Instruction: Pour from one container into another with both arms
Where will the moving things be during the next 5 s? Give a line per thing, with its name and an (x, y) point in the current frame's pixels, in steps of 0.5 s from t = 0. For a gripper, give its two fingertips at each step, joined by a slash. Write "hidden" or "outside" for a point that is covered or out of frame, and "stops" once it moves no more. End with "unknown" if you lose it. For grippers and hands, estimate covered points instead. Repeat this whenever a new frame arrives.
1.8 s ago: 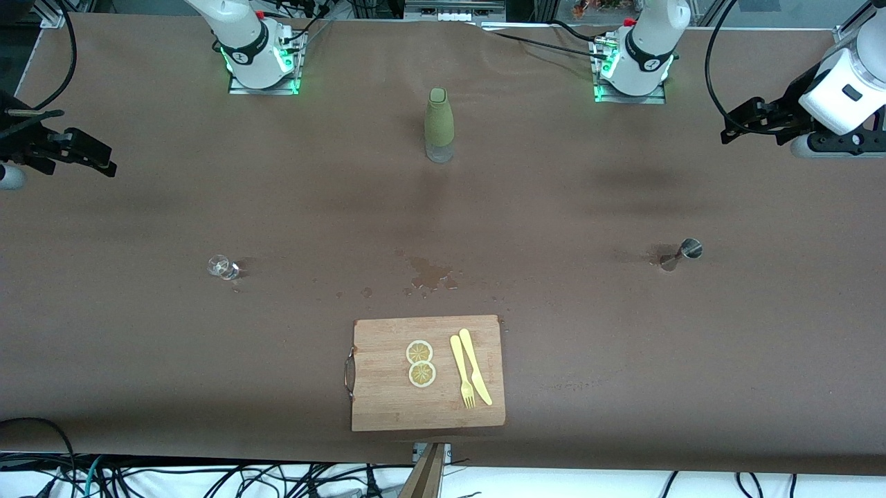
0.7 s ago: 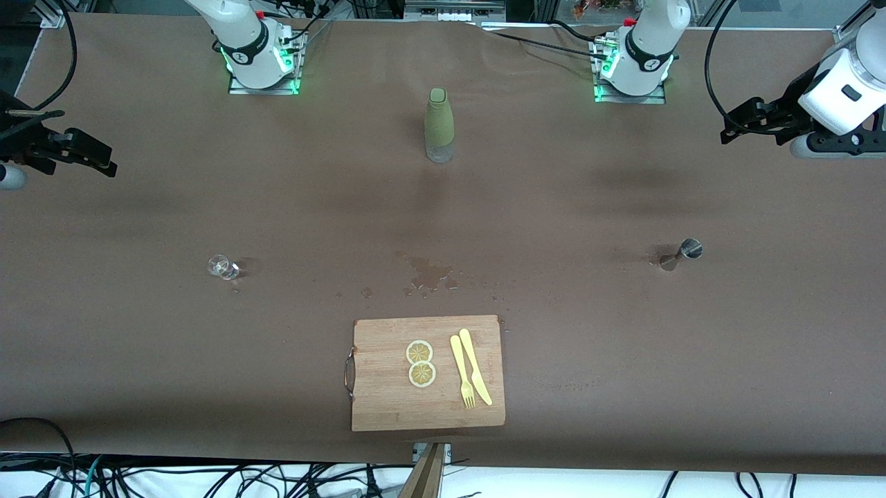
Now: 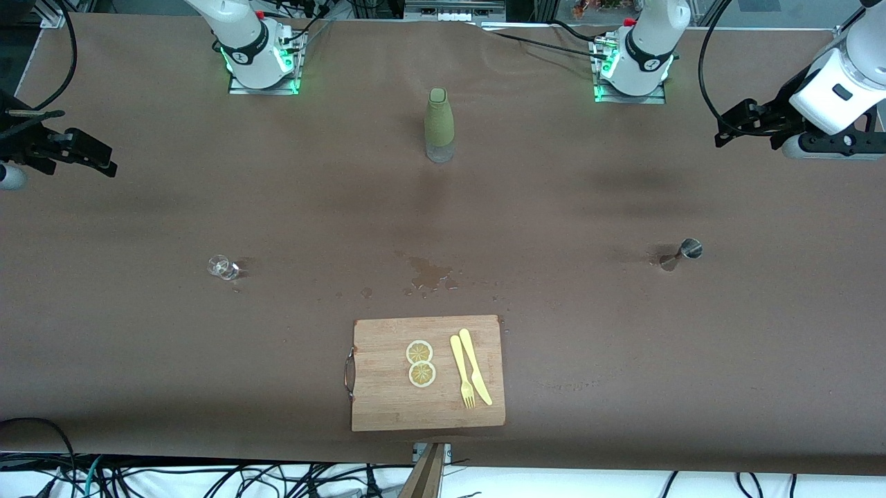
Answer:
robot's left gripper: (718, 142)/(769, 143) (706, 151)/(757, 153) (704, 157)/(755, 159) (706, 157)/(757, 159) (713, 160)/(764, 162) (748, 173)/(797, 188) (768, 190)/(799, 219) (754, 215)/(770, 251) (728, 222)/(738, 261) (706, 232)/(716, 269) (697, 236)/(706, 272)
robot's right gripper: (54, 170)/(111, 172) (56, 171)/(112, 172) (62, 177)/(119, 172) (75, 196)/(125, 171) (92, 208)/(126, 170) (108, 223)/(127, 180) (128, 243)/(134, 200) (154, 256)/(157, 215) (181, 272)/(186, 235) (200, 280)/(206, 244) (215, 288)/(220, 252)

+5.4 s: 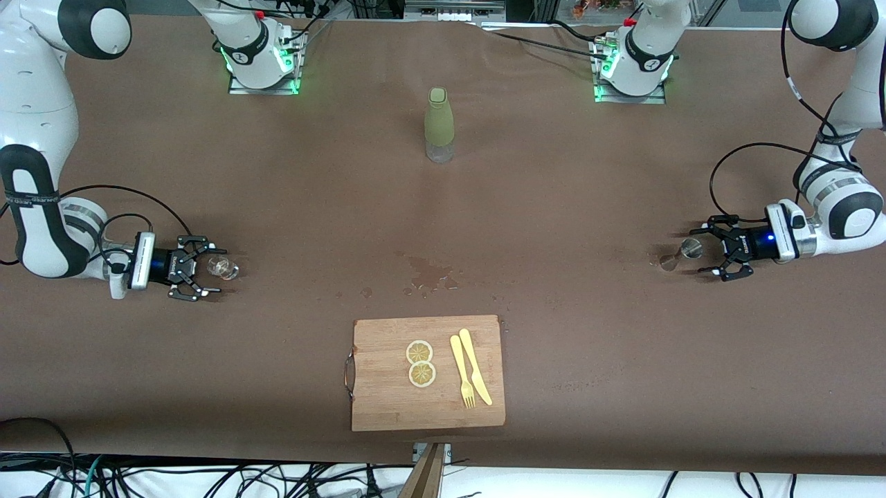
small clear glass: (224, 267) (224, 267) (224, 267) (224, 269) (225, 271) (232, 277) (246, 285) (261, 294) (293, 300) (334, 294) (361, 285)
metal jigger: (681, 255) (681, 255) (681, 255) (681, 255) (680, 255) (674, 256) (637, 264) (593, 274) (523, 270) (471, 260) (444, 262)
robot's left gripper: (690, 235)/(699, 271) (675, 241)/(685, 276) (670, 247)/(681, 281) (661, 248)/(669, 277) (658, 255)/(662, 271) (653, 261)/(654, 265) (629, 267)/(630, 270) (572, 278)/(573, 282) (499, 273)/(500, 277) (454, 262)/(454, 265) (430, 264)/(430, 268)
robot's right gripper: (221, 289)/(226, 253) (226, 288)/(230, 253) (229, 287)/(233, 255) (233, 283)/(236, 259) (236, 281)/(238, 262) (242, 286)/(243, 267) (255, 292)/(256, 272) (276, 302)/(275, 281) (307, 308)/(308, 287) (342, 301)/(348, 281) (362, 291)/(369, 271)

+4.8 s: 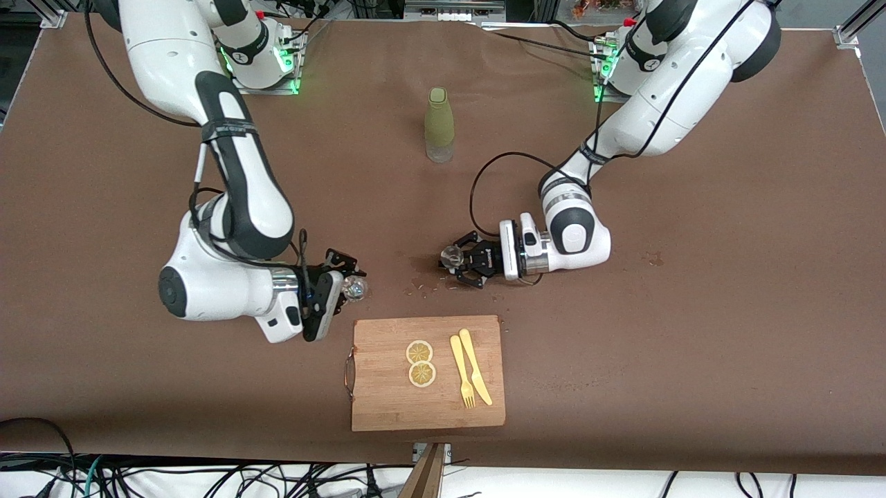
small clear glass: (354, 288) (374, 278) (388, 268) (400, 264) hidden hidden (403, 267) (381, 276) (332, 285) (293, 275) (259, 261)
metal jigger: (451, 261) (429, 263) (423, 268) (419, 270) (419, 271) (419, 273) (418, 274) (432, 287) (479, 298) (546, 295) (618, 289)
robot's left gripper: (438, 264)/(438, 267) (413, 263)/(414, 266) (408, 271)/(409, 274) (402, 272)/(403, 275) (402, 273)/(403, 277) (402, 274)/(403, 277) (403, 275)/(403, 278) (415, 292)/(415, 296) (458, 306)/(459, 310) (528, 315)/(529, 319) (598, 299)/(598, 302)
robot's right gripper: (356, 294)/(363, 274) (369, 284)/(377, 264) (376, 277)/(383, 257) (383, 270)/(390, 250) (386, 267)/(394, 247) (390, 265)/(398, 245) (387, 269)/(396, 250) (380, 282)/(388, 262) (343, 295)/(348, 275) (303, 283)/(304, 262) (267, 266)/(266, 245)

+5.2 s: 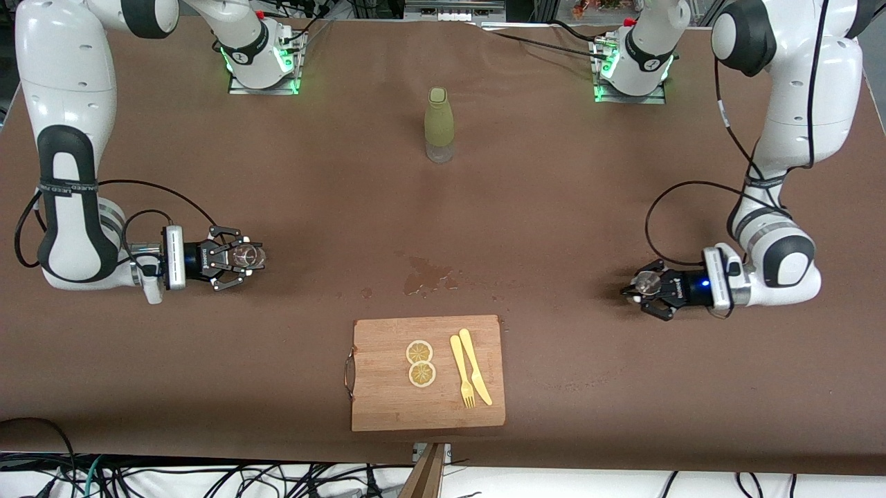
small clear glass: (248, 256) (238, 255) (230, 257) stops
metal jigger: (641, 286) (673, 265) (667, 252) stops
robot's left gripper: (617, 292)/(618, 296) (649, 268)/(650, 271) (645, 254)/(645, 257) (647, 251)/(648, 255) (647, 243)/(650, 262) (662, 234)/(668, 270) (703, 226)/(709, 264) (741, 224)/(749, 264) (778, 217)/(791, 259) (799, 197)/(820, 240) (765, 182)/(799, 213)
robot's right gripper: (265, 265)/(263, 245) (253, 264)/(252, 245) (243, 268)/(242, 250) (231, 274)/(230, 241) (198, 266)/(196, 231) (154, 256)/(155, 217) (140, 248)/(152, 208) (137, 236)/(164, 199) (144, 212)/(185, 184) (129, 185)/(180, 176) (51, 170)/(107, 174)

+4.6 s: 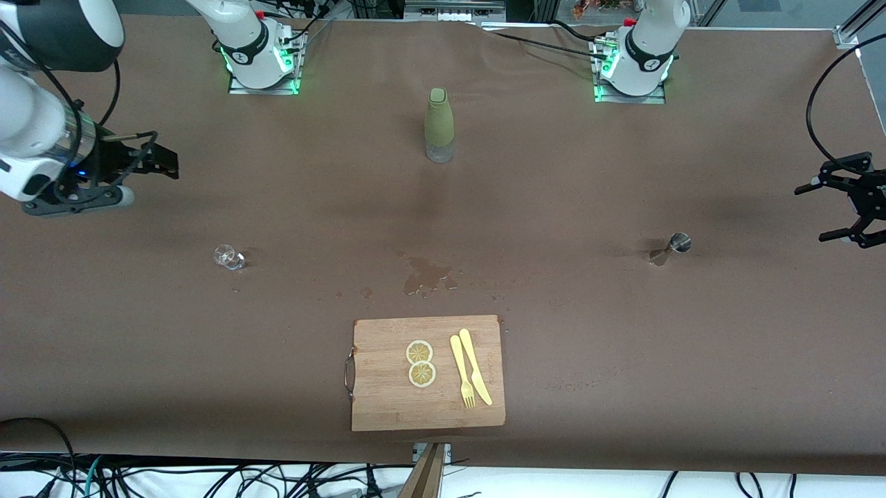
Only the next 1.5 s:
robot's left gripper: (795, 194)/(819, 236) (752, 178)/(790, 205) (717, 162)/(771, 164) (756, 154)/(814, 156)
robot's right gripper: (120, 181)/(172, 174) (45, 168)/(101, 174) stops

